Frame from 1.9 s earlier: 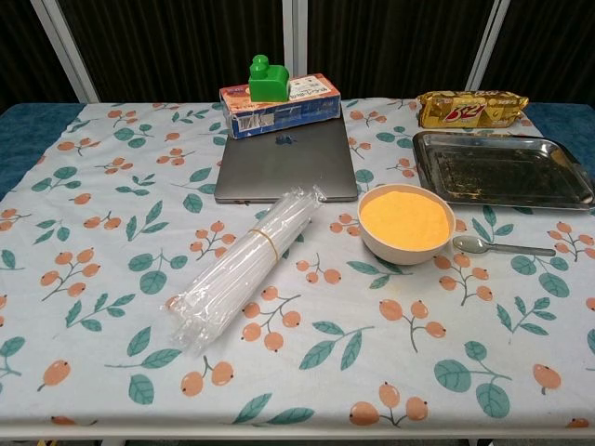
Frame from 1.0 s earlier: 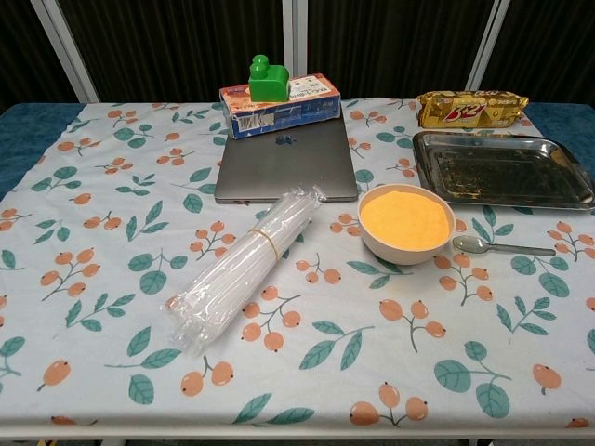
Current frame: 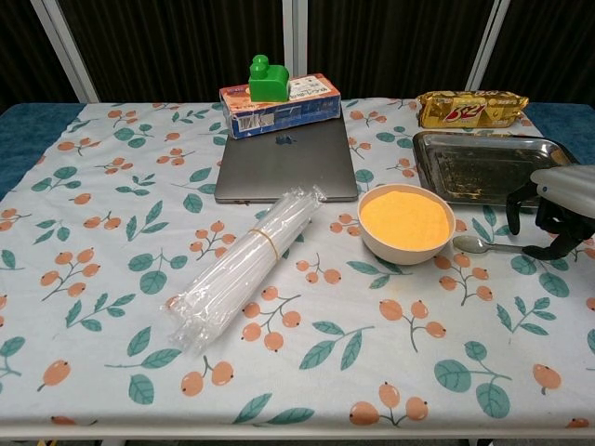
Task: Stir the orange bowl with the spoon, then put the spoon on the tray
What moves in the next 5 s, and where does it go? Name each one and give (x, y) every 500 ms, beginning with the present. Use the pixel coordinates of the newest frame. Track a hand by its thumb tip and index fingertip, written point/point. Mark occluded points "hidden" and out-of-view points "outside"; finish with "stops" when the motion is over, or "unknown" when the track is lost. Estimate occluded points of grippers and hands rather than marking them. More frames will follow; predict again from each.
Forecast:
clear gray plastic spoon: (502, 247) (502, 247) (502, 247) (502, 247) (506, 215) (445, 199) (411, 213) (411, 213) (411, 213) (409, 212) (406, 210)
five-fingered robot hand: (523, 250)/(515, 232) (515, 249)/(508, 241) (513, 255)/(502, 241) (512, 254)/(506, 244) (525, 214)/(519, 205) (465, 197)/(460, 190) (431, 204)/(412, 189) (430, 186)/(421, 178) (431, 198)/(415, 189) (428, 204)/(410, 196) (420, 200)/(408, 197)

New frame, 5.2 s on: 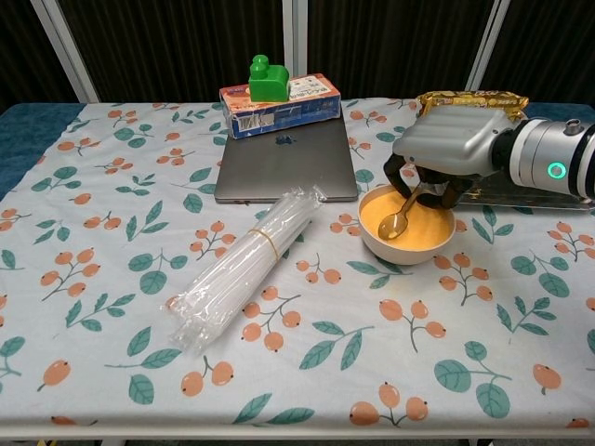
clear gray plastic spoon: (404, 209) (416, 183) (423, 180) (409, 191) (410, 190) (407, 193) (407, 189) (407, 180) (403, 172) (395, 188) (394, 161)
five-fingered robot hand: (418, 198)/(409, 196) (428, 167)/(416, 165) (429, 158)/(416, 158) (414, 172)/(400, 171) (416, 170)/(402, 169) (413, 174)/(399, 173) (414, 168)/(400, 167) (414, 159)/(399, 159) (408, 153)/(393, 154) (401, 171)/(387, 170) (399, 144)/(384, 144)

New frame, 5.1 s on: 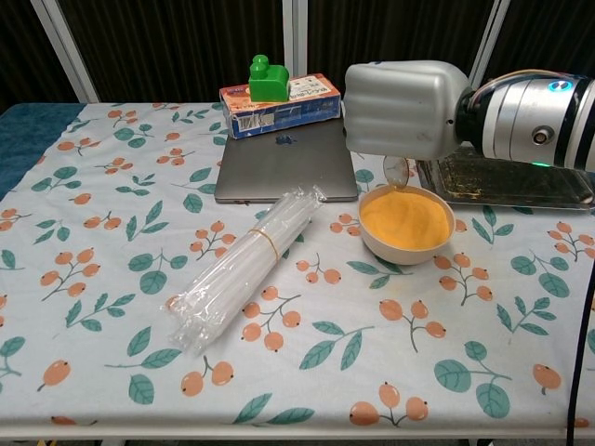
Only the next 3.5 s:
clear gray plastic spoon: (394, 154) (402, 163) (414, 155) (443, 139) (482, 139) (502, 161) (500, 184) (500, 184)
five-fingered robot hand: (399, 138)/(384, 138) (407, 148)/(393, 148) (422, 137)/(410, 136) (458, 124)/(449, 120) (498, 136)/(493, 131) (516, 164)/(508, 148) (512, 193)/(501, 162) outside

